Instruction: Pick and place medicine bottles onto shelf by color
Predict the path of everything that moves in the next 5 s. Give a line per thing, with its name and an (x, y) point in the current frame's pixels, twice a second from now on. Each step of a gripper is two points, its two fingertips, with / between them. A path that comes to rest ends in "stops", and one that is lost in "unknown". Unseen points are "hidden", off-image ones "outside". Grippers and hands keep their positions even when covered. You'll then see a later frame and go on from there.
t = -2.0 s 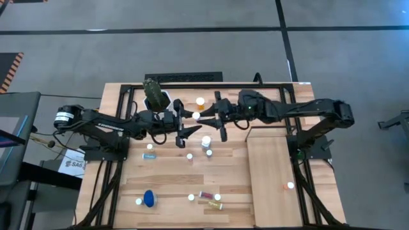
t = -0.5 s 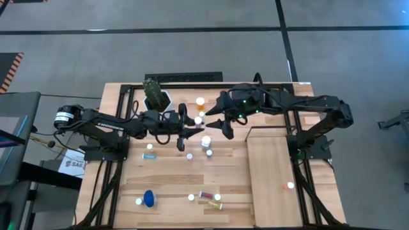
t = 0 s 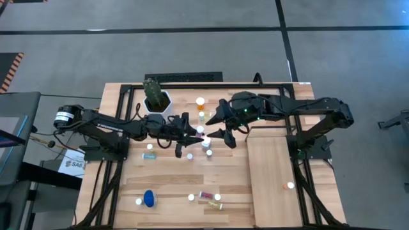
purple bottle with white cap: (199, 132) (199, 143) (199, 144) (199, 145) (199, 145) (204, 144) (215, 141) hidden hidden hidden hidden
robot's left gripper: (205, 136)/(204, 139) (203, 148)/(203, 151) (203, 148)/(202, 151) (202, 149)/(202, 152) (202, 150)/(201, 153) (202, 150)/(201, 153) (203, 146)/(202, 153) (203, 141)/(203, 148) (203, 137)/(203, 145) (203, 136)/(203, 143) (203, 132)/(203, 139)
robot's right gripper: (207, 136)/(206, 124) (200, 145)/(200, 133) (200, 147)/(200, 137) (196, 151)/(196, 141) (197, 150)/(197, 142) (197, 149)/(198, 144) (213, 146)/(214, 141) (240, 157)/(241, 151) (264, 158)/(267, 153) (272, 146)/(277, 145) (264, 142)/(269, 141)

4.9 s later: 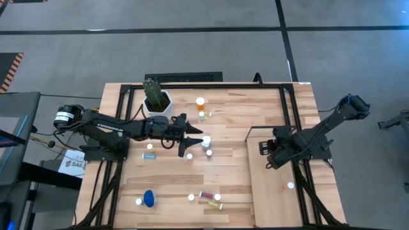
robot's left gripper: (203, 132)/(203, 140) (203, 132)/(203, 140) (203, 133)/(203, 140) (203, 132)/(203, 140) (202, 130)/(203, 138) (203, 127)/(206, 133) (200, 134)/(201, 140) (188, 132)/(190, 138) (181, 126)/(183, 133) (179, 128)/(181, 135) (179, 133)/(180, 140)
robot's right gripper: (267, 143)/(272, 142) (256, 141)/(261, 140) (252, 141)/(257, 140) (251, 143)/(258, 140) (250, 140)/(258, 136) (242, 133)/(248, 127) (227, 132)/(231, 124) (216, 143)/(217, 134) (210, 153)/(211, 144) (207, 158)/(211, 150) (208, 154)/(213, 147)

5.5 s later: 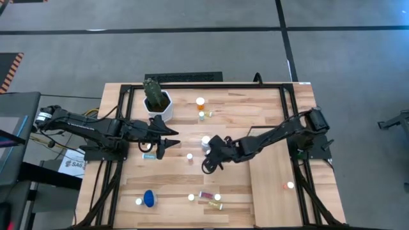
gray bottle with white cap: (209, 154) (209, 153) (210, 152) (216, 157) (239, 186) (259, 191) (266, 187) hidden hidden hidden hidden
robot's left gripper: (179, 134)/(180, 141) (179, 134)/(180, 141) (179, 133)/(180, 141) (179, 133)/(180, 141) (179, 131)/(181, 138) (181, 128)/(182, 135) (180, 125)/(182, 132) (179, 122)/(182, 129) stops
robot's right gripper: (206, 155)/(212, 149) (207, 154)/(213, 148) (208, 153)/(211, 150) (213, 161)/(217, 156) (236, 189)/(237, 183) (255, 194)/(257, 188) (263, 187)/(265, 182) (261, 177)/(265, 172) (263, 152)/(268, 149) (266, 147)/(271, 144) (264, 145)/(270, 143)

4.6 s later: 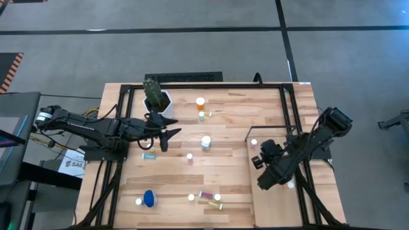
robot's left gripper: (178, 121)/(181, 128) (178, 122)/(181, 129) (177, 122)/(180, 129) (177, 122)/(180, 129) (177, 121)/(180, 128) (177, 121)/(180, 128) (177, 121)/(180, 128) (172, 137)/(175, 143) (151, 143)/(157, 147) (145, 142)/(151, 146) (148, 145)/(154, 148)

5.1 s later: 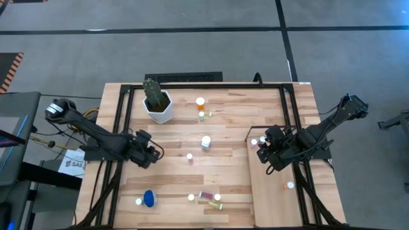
yellow bottle with white cap: hidden hidden hidden (175, 144) (180, 147) (186, 150) (191, 153) (193, 153) (200, 143) (199, 141) (197, 143)
robot's left gripper: (149, 145)/(154, 148) (151, 145)/(154, 147) (159, 142)/(162, 144) (176, 141)/(178, 145) (182, 148)/(183, 152) (188, 151)/(189, 155) (192, 149)/(192, 154) (193, 151)/(193, 155) (195, 141)/(196, 151) (200, 141)/(201, 152) (201, 142)/(202, 150)
robot's right gripper: (258, 144)/(265, 138) (258, 143)/(265, 137) (251, 140)/(257, 133) (217, 146)/(222, 136) (193, 159)/(195, 149) (190, 158)/(192, 148) (191, 160)/(192, 150) (191, 158)/(191, 152) (198, 151)/(198, 145) (196, 145)/(196, 139) (191, 147)/(191, 141)

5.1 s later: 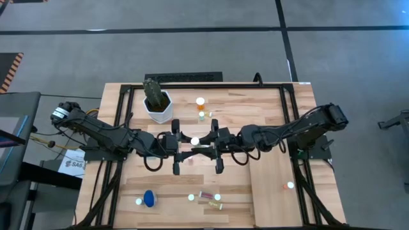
yellow bottle with white cap: (196, 143) (197, 144) (198, 144) (193, 131) (184, 119) (183, 113) stops
robot's left gripper: (202, 142)/(202, 149) (202, 143)/(202, 149) (201, 145)/(201, 151) (201, 145)/(201, 148) (199, 148)/(199, 151) (185, 149)/(186, 154) (170, 153)/(173, 160) (167, 159)/(170, 165) (165, 163)/(168, 170) stops
robot's right gripper: (191, 147)/(191, 142) (192, 149)/(192, 143) (194, 152)/(194, 142) (197, 151)/(197, 141) (199, 150)/(199, 143) (206, 146)/(208, 137) (200, 152)/(202, 143) (193, 156)/(194, 147) (190, 159)/(190, 149) stops

